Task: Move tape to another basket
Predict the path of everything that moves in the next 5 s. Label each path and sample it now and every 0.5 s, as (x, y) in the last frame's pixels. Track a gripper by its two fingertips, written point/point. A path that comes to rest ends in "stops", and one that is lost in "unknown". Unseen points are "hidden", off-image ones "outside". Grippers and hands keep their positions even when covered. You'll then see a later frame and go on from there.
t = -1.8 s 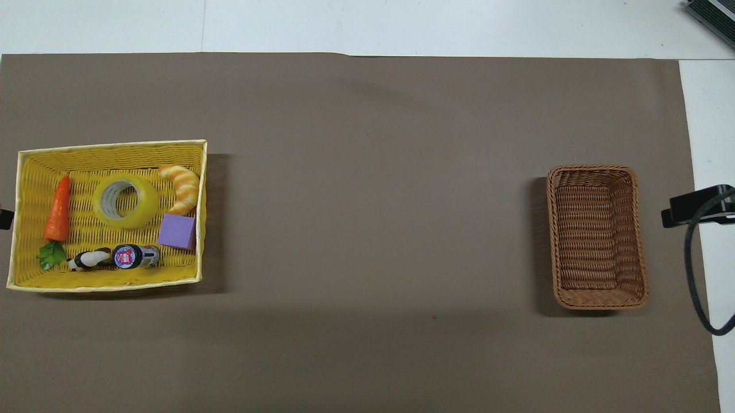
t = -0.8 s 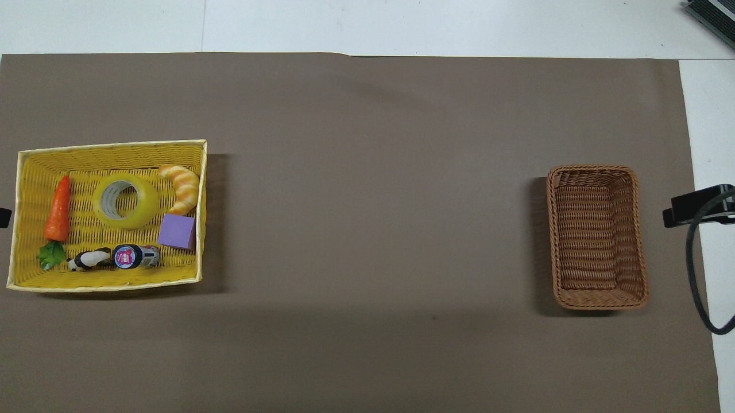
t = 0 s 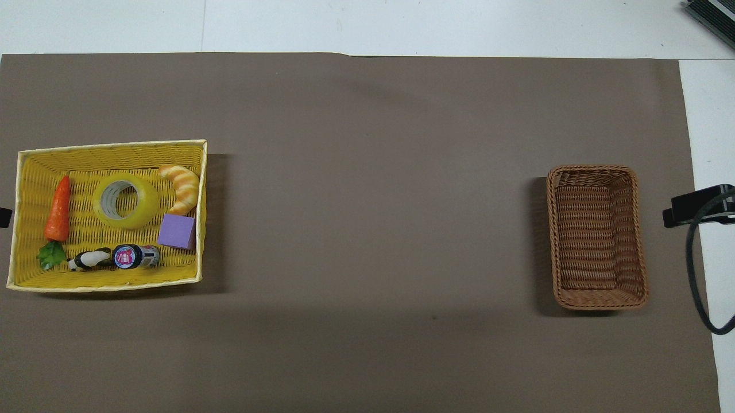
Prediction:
yellow tape roll: (125, 201) (125, 201) (125, 201) (125, 201) (125, 201) (125, 201) (125, 201) (125, 201) (126, 193) (152, 186) (220, 195)
robot's left gripper: (1, 217)/outside outside outside (16, 194)/outside (64, 190)/(9, 184) (108, 190)/(63, 185) (117, 199)/(76, 197) (113, 204)/(94, 203) (99, 190)/(89, 190) (132, 184)/(121, 183) (197, 190)/(187, 188)
robot's right gripper: outside/(670, 219) outside/(670, 219) outside/(670, 219) outside/(670, 219) outside/(670, 219) outside/(671, 218) outside/(672, 218) outside/(672, 218) outside/(672, 218) outside/(675, 218) (702, 220)/(642, 217)

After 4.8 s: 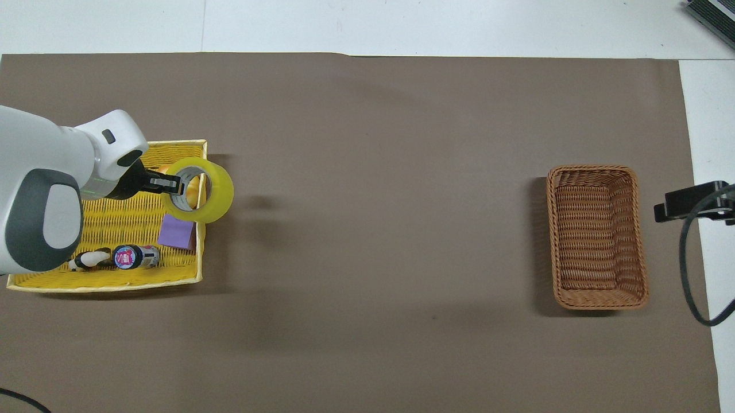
yellow tape roll: (197, 190) (265, 204) (295, 212) (311, 220) (323, 231) (325, 231) (327, 231) (325, 229) (325, 227) (323, 223) (331, 214)
robot's left gripper: (179, 187)/(169, 186) (243, 198)/(234, 196) (289, 212)/(280, 211) (293, 219)/(284, 218) (306, 228)/(296, 227) (309, 227)/(300, 226) (311, 227)/(302, 226) (309, 226)/(300, 225) (310, 225)/(299, 224) (319, 212)/(283, 209) (258, 187)/(212, 181)
robot's right gripper: (728, 216)/(661, 214) (628, 215)/(579, 210) (504, 214)/(467, 205) (415, 212)/(385, 193) (369, 224)/(340, 205) (351, 233)/(322, 214) (346, 236)/(318, 219) (335, 232)/(322, 224) (335, 232)/(322, 224) (332, 231)/(328, 229) (336, 225)/(336, 225)

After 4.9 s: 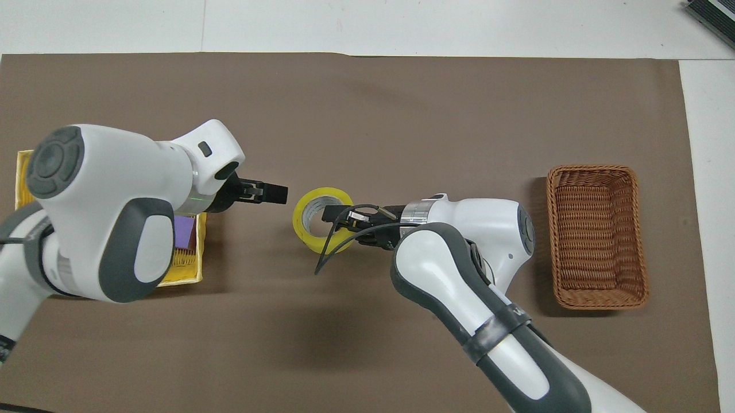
yellow tape roll: (325, 219) (355, 194) (418, 177) (503, 168) (580, 167) (630, 179) (649, 197) (631, 221) (606, 231) (590, 230) (587, 234)
robot's left gripper: (280, 194)/(237, 189) (147, 154)/(86, 149) (65, 181)/outside (51, 195)/outside stops
robot's right gripper: (333, 227)/(333, 227) (362, 204)/(362, 204) (424, 183)/(424, 183) (513, 173)/(513, 173) (589, 168)/(589, 168) (646, 178)/(646, 178) (665, 201)/(665, 201) (644, 223)/(644, 223) (610, 237)/(597, 236) (640, 228)/(596, 225) (674, 203)/(624, 199)

